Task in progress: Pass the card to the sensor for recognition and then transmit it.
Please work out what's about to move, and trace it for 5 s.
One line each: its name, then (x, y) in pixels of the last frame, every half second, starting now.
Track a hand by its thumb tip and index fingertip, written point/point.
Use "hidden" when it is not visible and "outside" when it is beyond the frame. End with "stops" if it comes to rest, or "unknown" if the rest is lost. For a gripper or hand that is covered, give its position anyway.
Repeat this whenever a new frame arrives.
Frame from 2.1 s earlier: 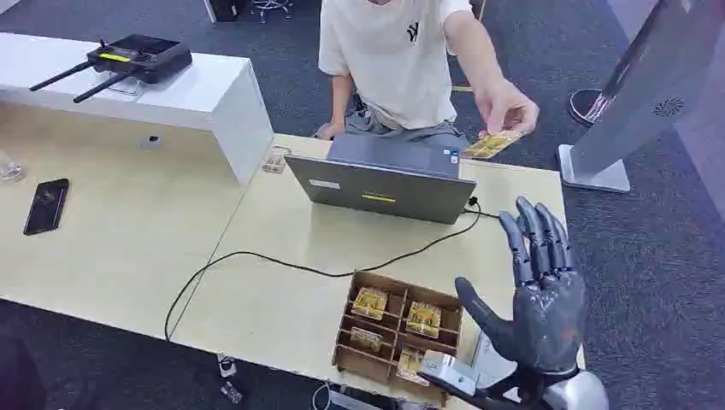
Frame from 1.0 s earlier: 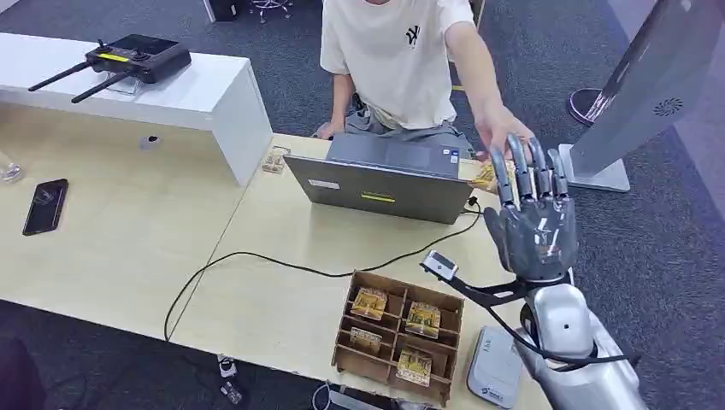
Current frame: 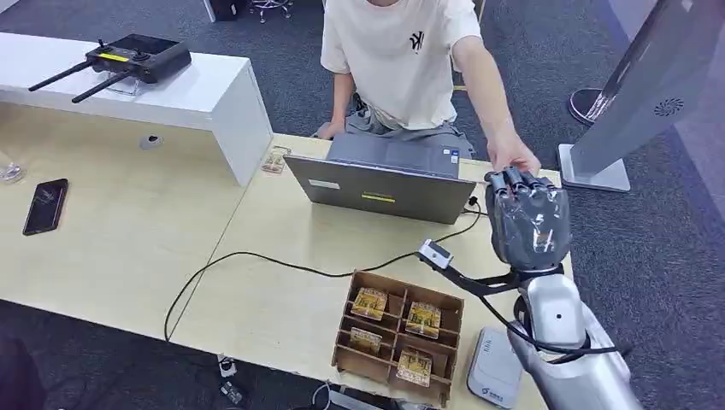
yellow picture card: hidden (505, 190) (526, 204) (563, 242) (584, 286) (563, 327) (540, 354) (525, 368) (518, 370) (512, 369) (511, 369)
robot hand: (492, 190)/(493, 176) (497, 193)/(500, 179) (523, 204)/(524, 190) (574, 245)/(575, 230) (605, 292)/(607, 277) (583, 330)/(585, 316) (555, 353)/(557, 339) (538, 365)/(541, 351) (527, 367)/(533, 353) (518, 366)/(526, 352) (516, 367)/(524, 352)
human hand on the right: (498, 177)/(518, 179) (500, 180)/(518, 182) (489, 136)/(497, 156) (450, 127)/(458, 136) (438, 139)/(445, 146) (438, 141)/(447, 148) (438, 141)/(448, 148) (439, 141)/(448, 148) (439, 140)/(448, 148) (437, 140)/(448, 148) (417, 136)/(422, 143)

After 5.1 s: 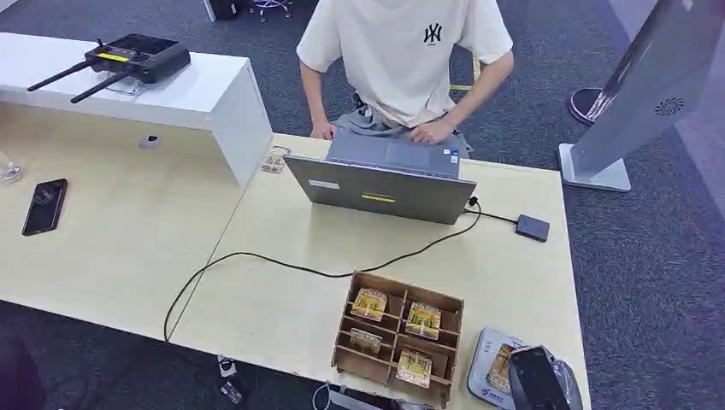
yellow picture card: (511, 369) (511, 369) (511, 369) (515, 357) (513, 354) (512, 353) (511, 350) (496, 333) (487, 327) (502, 327) (539, 319)
grey card reader: (497, 367) (497, 367) (497, 367) (497, 367) (497, 367) (497, 367) (497, 367) (489, 361) (482, 359) stops
robot hand: (515, 367)/(523, 352) (514, 367)/(522, 352) (514, 367)/(522, 352) (518, 355)/(526, 340) (514, 350)/(522, 335) (513, 349)/(521, 334) (511, 344)/(519, 330) (496, 328)/(503, 313) (487, 321)/(494, 306) (503, 323)/(509, 309) (543, 321)/(545, 307)
human hand on the right: (412, 135)/(416, 142) (324, 31)/(301, 8) (355, 66)/(340, 60) (435, 134)/(437, 145) (449, 141)/(453, 150) (454, 143)/(457, 152) (452, 143)/(455, 151) stops

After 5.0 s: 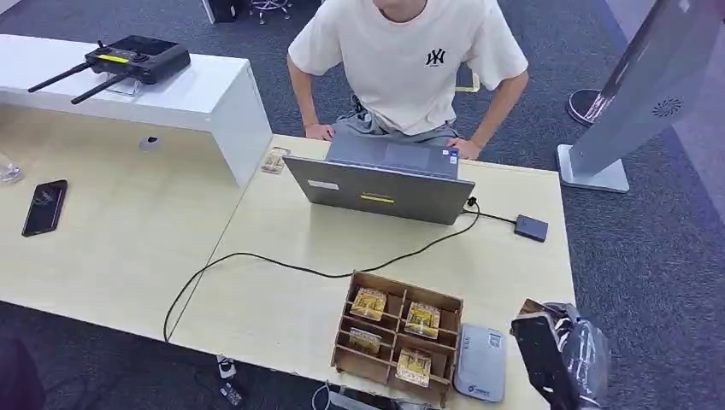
yellow picture card: (539, 319) (550, 295) (499, 255) (447, 220) (429, 187) (437, 165) (464, 162) (492, 164) hidden (513, 180) (515, 181)
robot hand: (543, 321)/(545, 307) (558, 296)/(562, 282) (510, 256)/(511, 240) (457, 217)/(458, 201) (436, 183)/(440, 166) (439, 163)/(442, 146) (463, 161)/(465, 146) (479, 175)/(493, 139) (462, 202)/(502, 131) (441, 237)/(508, 159) (424, 294)/(490, 212)
human hand on the right: (447, 142)/(452, 151) (447, 142)/(452, 151) (447, 142)/(452, 151) (447, 142)/(452, 151) (432, 121)/(438, 131) (409, 117)/(422, 124) (434, 167)/(458, 161) (484, 172)/(506, 168) (502, 168)/(517, 173) (504, 182)/(519, 184) (509, 183)/(521, 189)

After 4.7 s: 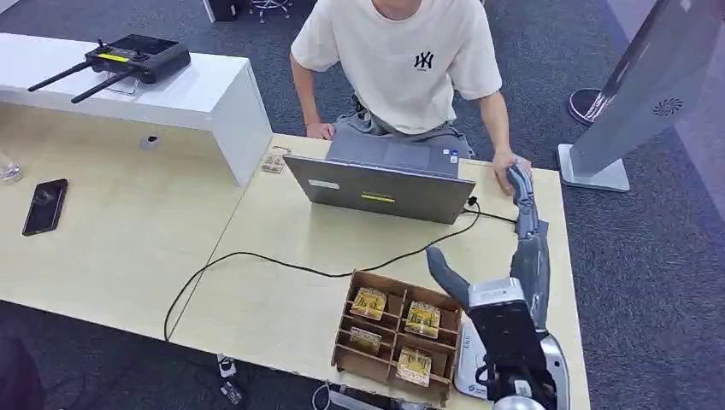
yellow picture card: (513, 180) (517, 181) (502, 183) (501, 189) (506, 184) (511, 180) (519, 185) (512, 185) (513, 186) (517, 183) (520, 178)
robot hand: (433, 251)/(511, 170) (418, 322)/(476, 240) (427, 325)/(432, 300) (408, 344)/(418, 294) (403, 347)/(409, 301) (401, 343)/(399, 321) (420, 337)/(419, 321) (446, 323)/(452, 294) (450, 323)/(458, 292) (436, 330)/(441, 305) (418, 338)/(419, 321)

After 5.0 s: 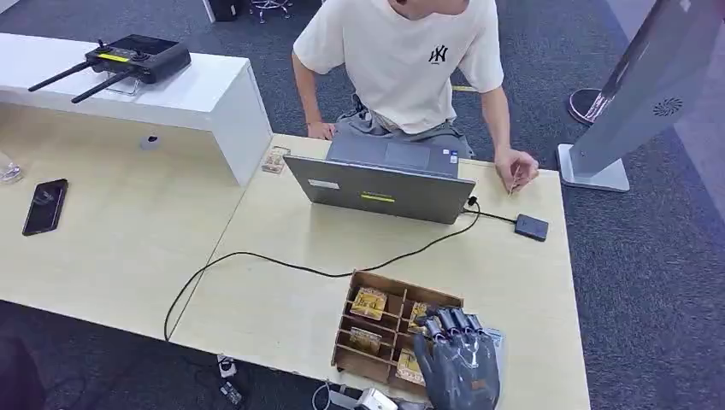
yellow picture card: (520, 178) (511, 183) (501, 190) stops
yellow picture card: (426, 321) (426, 321) (426, 321) (426, 321) (427, 319) (429, 317) (431, 315) (435, 311) (452, 307) (481, 303) (490, 291)
light blue smartphone: hidden hidden hidden hidden hidden hidden (347, 98) (335, 95) (330, 93) (338, 97) (345, 101)
robot hand: (418, 338)/(419, 321) (417, 338)/(417, 319) (419, 340)/(418, 322) (421, 339)/(420, 322) (427, 336)/(425, 321) (433, 334)/(431, 320) (437, 332)/(437, 317) (444, 327)/(446, 313) (462, 322)/(465, 309) (491, 317)/(494, 307) (503, 306)/(505, 296)
human hand on the left: (338, 129)/(332, 138) (338, 129)/(332, 138) (338, 129)/(332, 138) (336, 129)/(331, 138) (343, 118)/(337, 128) (350, 107)/(344, 118) (341, 90)/(337, 102) (330, 88)/(336, 100) (323, 86)/(338, 102) (326, 88)/(347, 110) (333, 92)/(355, 113)
human hand on the right: (510, 186)/(520, 183) (511, 181)/(526, 180) (503, 191)/(513, 196) (498, 185)/(504, 195) (477, 168)/(483, 177) (456, 152)/(462, 160) (443, 142)/(450, 149) (443, 142)/(450, 149) (442, 141)/(449, 149) (442, 140)/(449, 148) (437, 130)/(443, 139)

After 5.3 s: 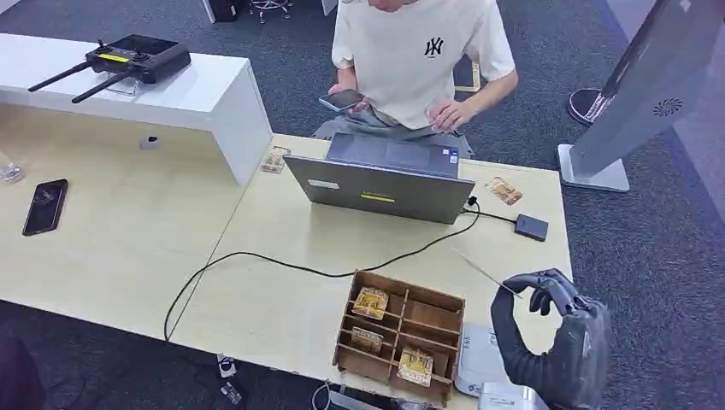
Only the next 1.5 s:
yellow picture card: (491, 275) (483, 234) (466, 187) (452, 148)
light blue smartphone: (342, 100) (331, 92) (328, 94) (325, 95)
robot hand: (505, 292)/(507, 282) (504, 254)/(506, 243) (479, 201)/(482, 188) (459, 160)/(463, 144)
human hand on the left: (331, 92)/(353, 112) (321, 85)/(342, 104) (317, 88)/(339, 105) (315, 91)/(336, 106)
human hand on the right: (429, 113)/(433, 126) (424, 101)/(447, 130) (436, 130)/(458, 141) (445, 153)/(466, 149)

